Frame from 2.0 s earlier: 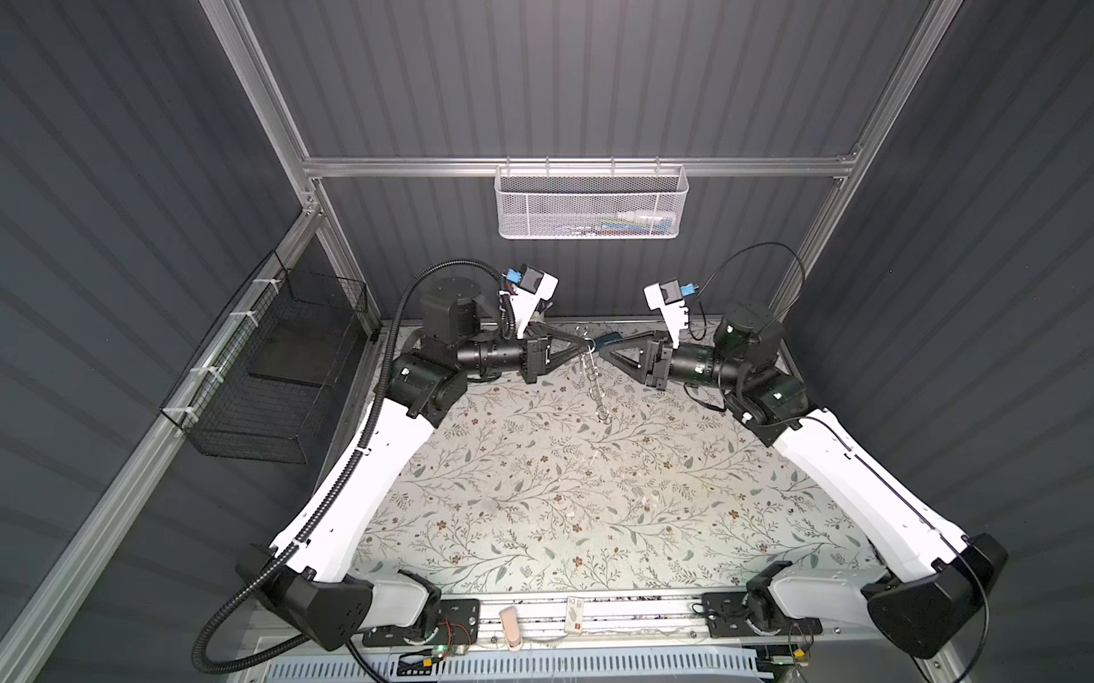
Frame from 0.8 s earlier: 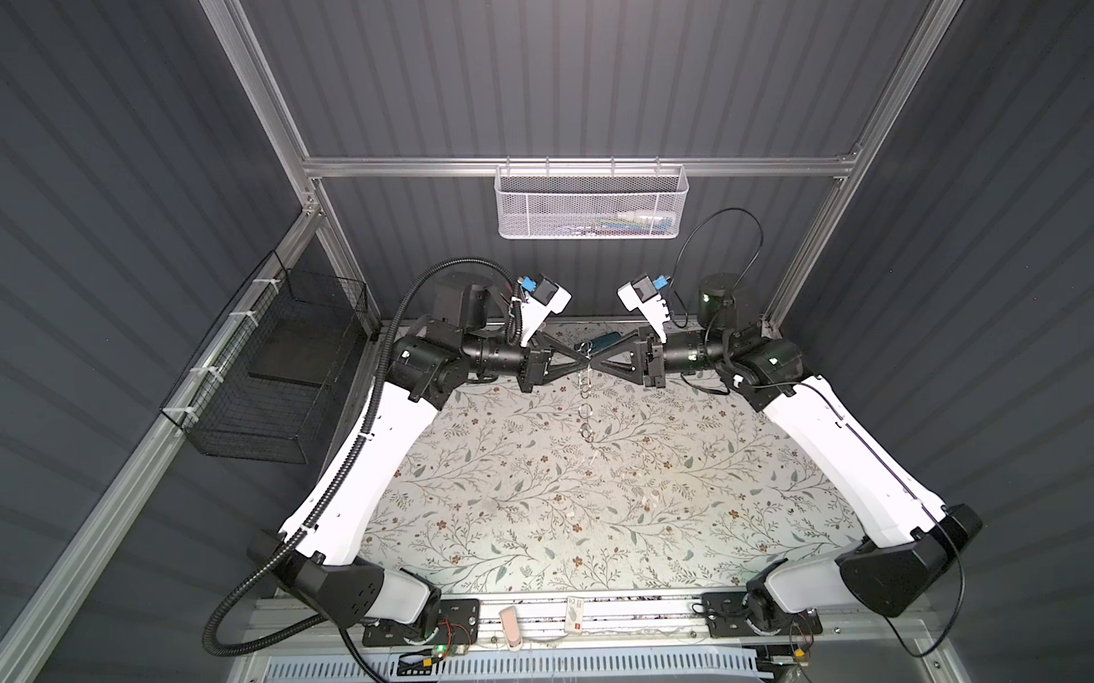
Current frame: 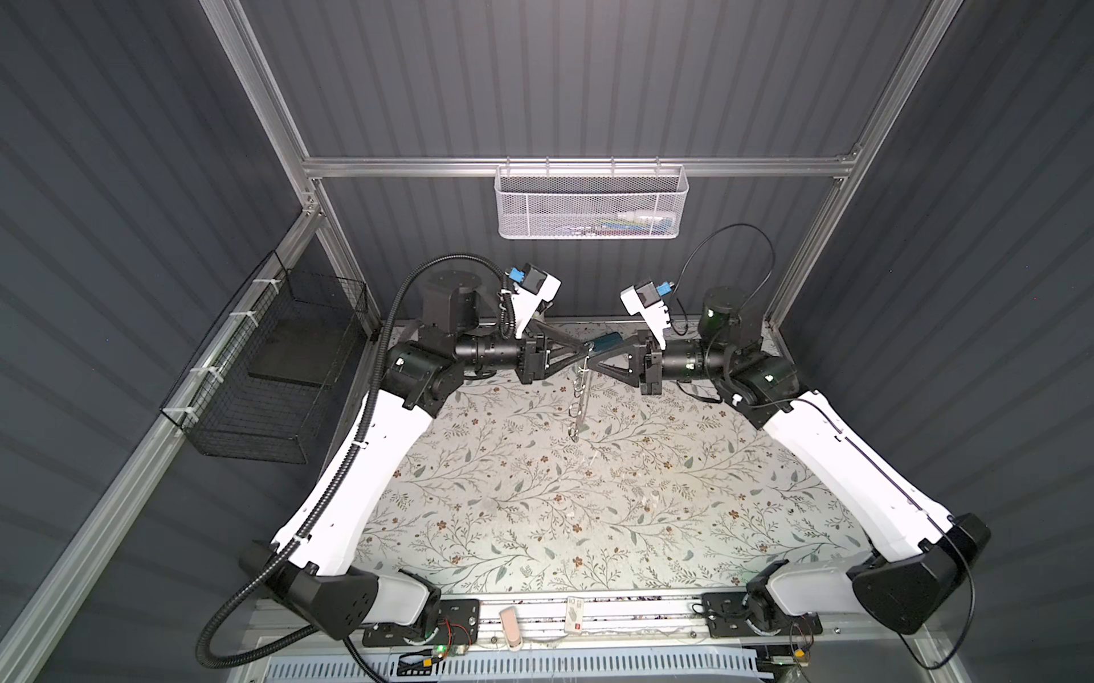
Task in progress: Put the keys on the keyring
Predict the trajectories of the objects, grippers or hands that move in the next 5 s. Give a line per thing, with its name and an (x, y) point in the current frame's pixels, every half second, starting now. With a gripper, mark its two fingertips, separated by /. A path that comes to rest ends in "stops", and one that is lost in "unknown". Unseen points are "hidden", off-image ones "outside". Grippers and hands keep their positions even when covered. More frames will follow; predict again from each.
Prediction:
flat metal keyring plate: (581, 394) (578, 360) (582, 359) (586, 359) (599, 350) (586, 351) (587, 357) (581, 373) stops
robot's left gripper: (580, 344)/(587, 351) (570, 322)/(578, 329) (561, 326)/(571, 334) (570, 332)/(580, 342) (583, 339)/(590, 347) (581, 340)/(581, 341) (577, 338)/(577, 339) (583, 343)/(584, 343) stops
robot's right gripper: (589, 361)/(589, 361) (590, 328)/(590, 328) (592, 323)/(592, 323) (591, 320)/(591, 320) (589, 320)/(589, 320) (593, 316)/(593, 316) (593, 323)/(593, 323) (590, 339)/(590, 339) (596, 346)/(596, 345) (597, 359)/(603, 350) (590, 369)/(598, 359)

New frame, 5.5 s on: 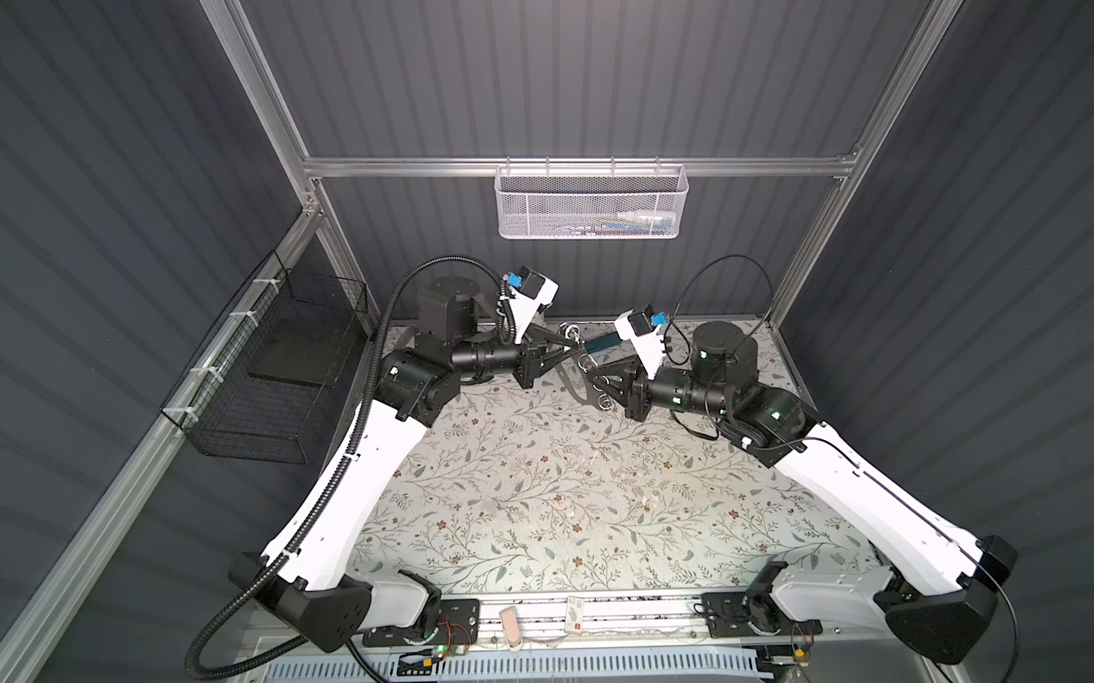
flat metal keyring plate: (583, 376) (592, 364) (597, 360) (595, 376) (603, 386) (612, 386) (598, 428) (586, 439) (579, 444) stops
mint green key: (571, 345) (571, 345) (572, 347) (575, 354) (585, 364) hidden hidden hidden hidden (550, 475) (550, 475)
robot's left gripper: (578, 347)/(579, 348) (573, 352)/(573, 352) (572, 353)/(573, 354) (572, 359)/(573, 360) (586, 373)/(587, 373) (595, 391)/(596, 391) (573, 437)/(574, 437) (559, 465)/(560, 465) (538, 480)/(554, 481) (492, 421)/(533, 422) (414, 419)/(459, 411)
robot's right gripper: (588, 373)/(589, 371) (602, 361)/(603, 360) (607, 358)/(608, 357) (596, 379)/(618, 364) (635, 384)/(679, 367) (665, 399)/(712, 386) (650, 404)/(695, 390) (633, 401)/(675, 386) (628, 398)/(670, 384) (648, 387)/(693, 380) (716, 404)/(764, 416)

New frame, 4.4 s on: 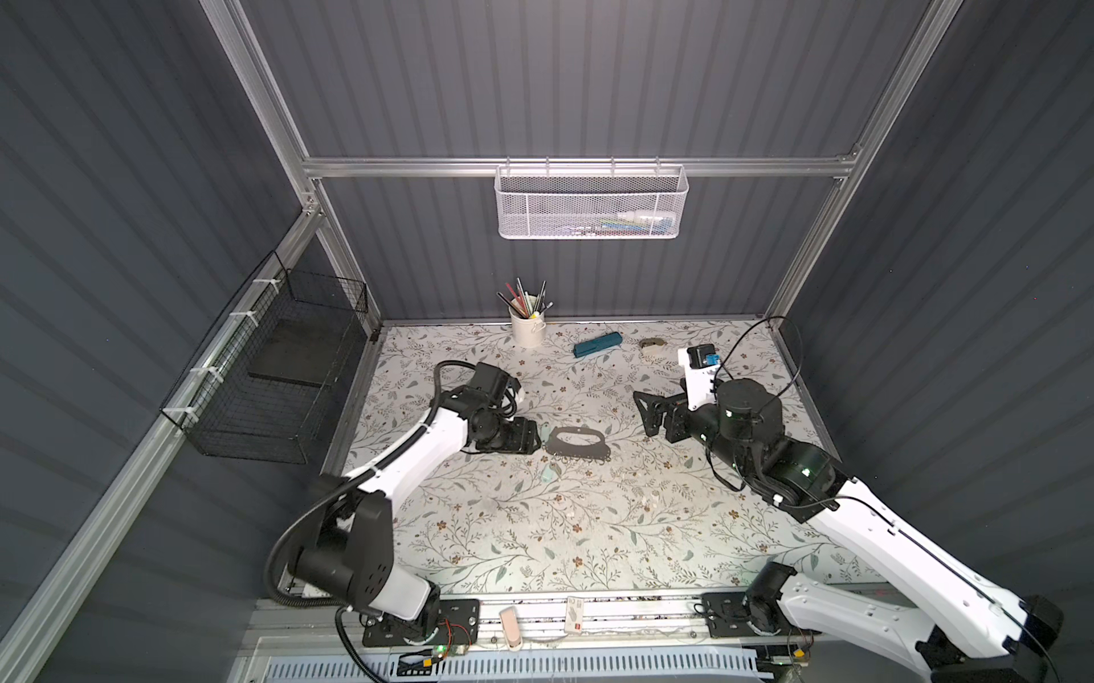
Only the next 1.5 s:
robot's left gripper: (511, 446)/(540, 446) (427, 403)/(474, 395) (406, 432)/(446, 425) (416, 425)/(456, 419)
robot's right gripper: (636, 391)/(680, 380) (701, 394)/(749, 403) (726, 427)/(772, 437) (716, 405)/(759, 410)

